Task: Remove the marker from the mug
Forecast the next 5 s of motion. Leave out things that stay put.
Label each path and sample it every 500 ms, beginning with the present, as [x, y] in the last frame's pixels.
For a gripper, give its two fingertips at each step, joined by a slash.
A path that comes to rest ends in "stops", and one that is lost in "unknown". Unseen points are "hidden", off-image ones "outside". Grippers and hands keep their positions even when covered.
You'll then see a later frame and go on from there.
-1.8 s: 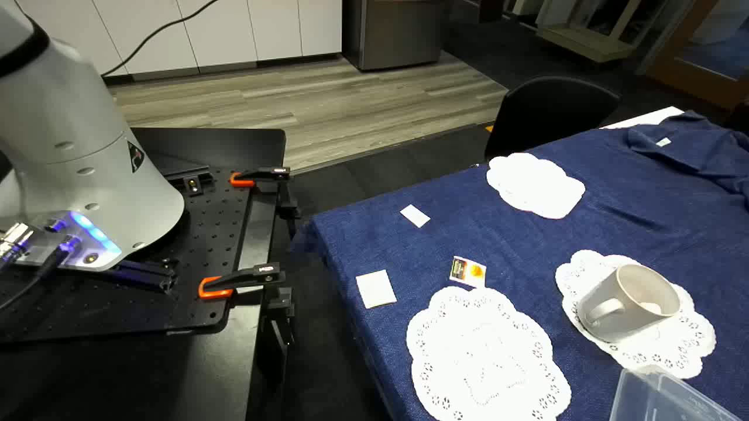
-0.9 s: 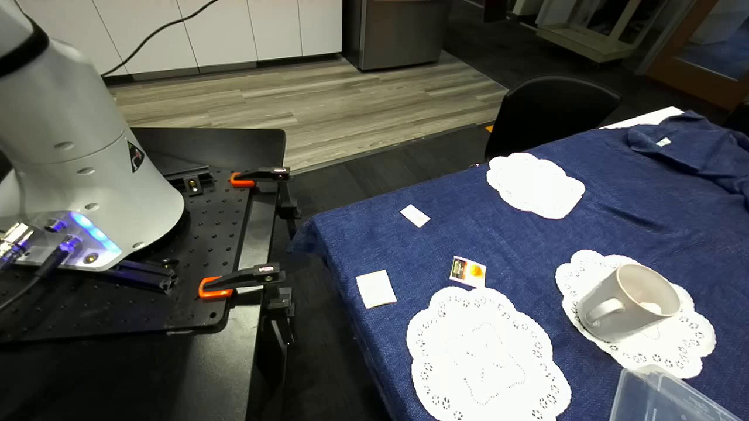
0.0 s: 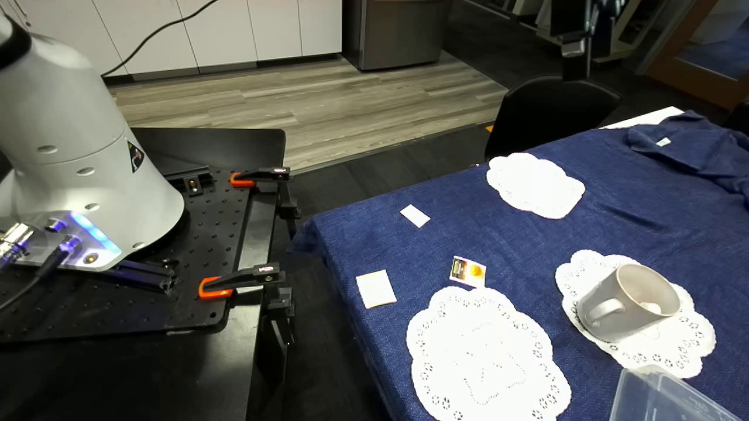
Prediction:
gripper: [582, 78]/[602, 56] [596, 125]/[638, 104] [588, 162]/[632, 145] [594, 165]/[641, 148] [619, 193]/[675, 179] [628, 216]/[689, 207] [645, 227]/[705, 219] [642, 247]/[701, 242] [642, 246]/[701, 241] [646, 249]/[684, 246] [629, 265]/[661, 264]

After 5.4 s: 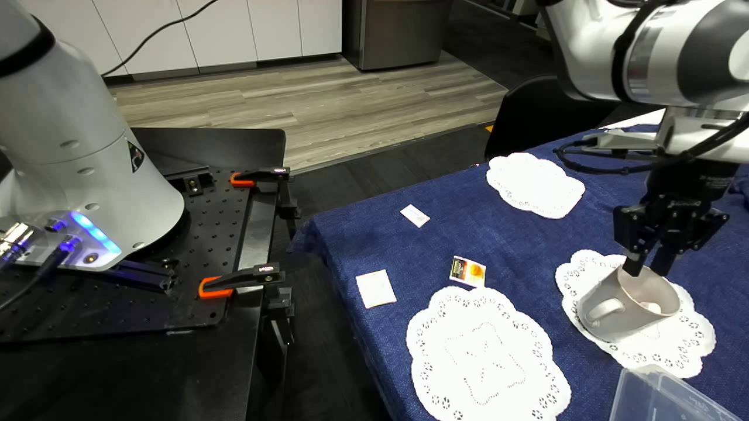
red and white marker: [627, 306] [627, 306] [627, 306] [627, 306] [627, 306] [627, 306] [626, 306] [624, 304] [630, 300] [657, 282] [689, 252]
gripper: [631, 271]/[658, 270] [642, 277]/[661, 276] [639, 286]/[657, 287] [637, 293]/[654, 294] [635, 294]/[651, 295] [629, 295]/[649, 296] [625, 298]/[646, 299] [625, 303]/[639, 304] [633, 300]/[645, 301] [664, 282]/[676, 283] [714, 244]/[728, 244]

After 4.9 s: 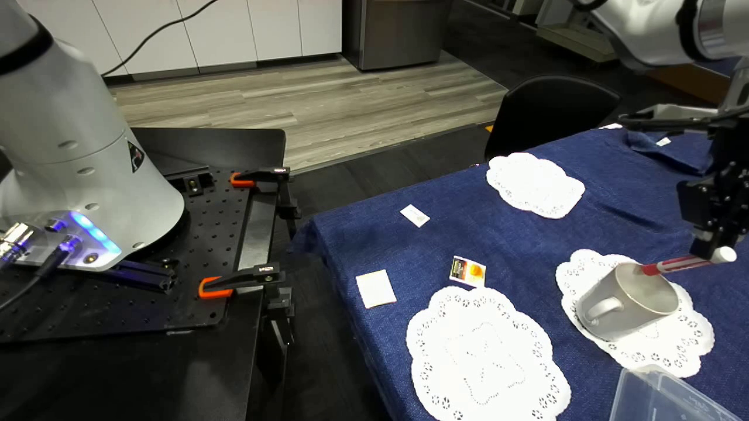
red and white marker: [688, 262] [691, 226] [693, 189] [680, 164] [638, 165] [613, 169] [575, 174] [536, 179] [518, 195] [508, 214] [508, 231]
gripper: [700, 256]/[713, 256] [741, 207]/outside [733, 160]/[745, 158] [694, 152]/[705, 150] [653, 155]/[662, 152] [635, 159]/[638, 155] [601, 158]/[600, 153] [561, 173]/[559, 168] [542, 193]/[540, 189] [531, 214]/[529, 209] [526, 228]/[523, 223]

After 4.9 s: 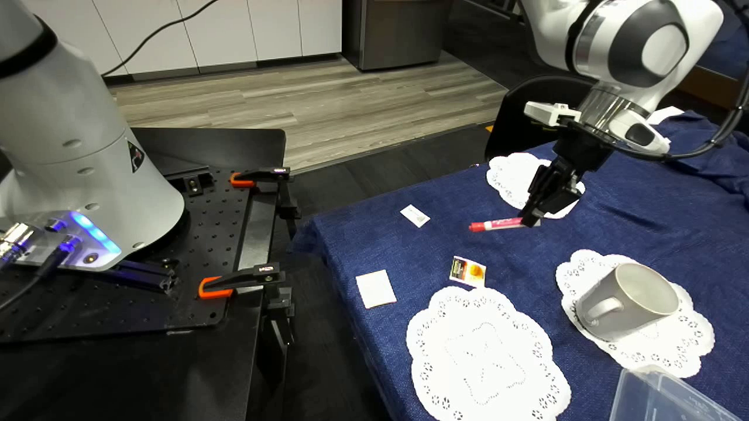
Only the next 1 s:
red and white marker: [504, 223] [517, 251] [521, 261]
gripper: [526, 224]/[523, 219] [543, 233]/[538, 225] [568, 224]/[560, 208]

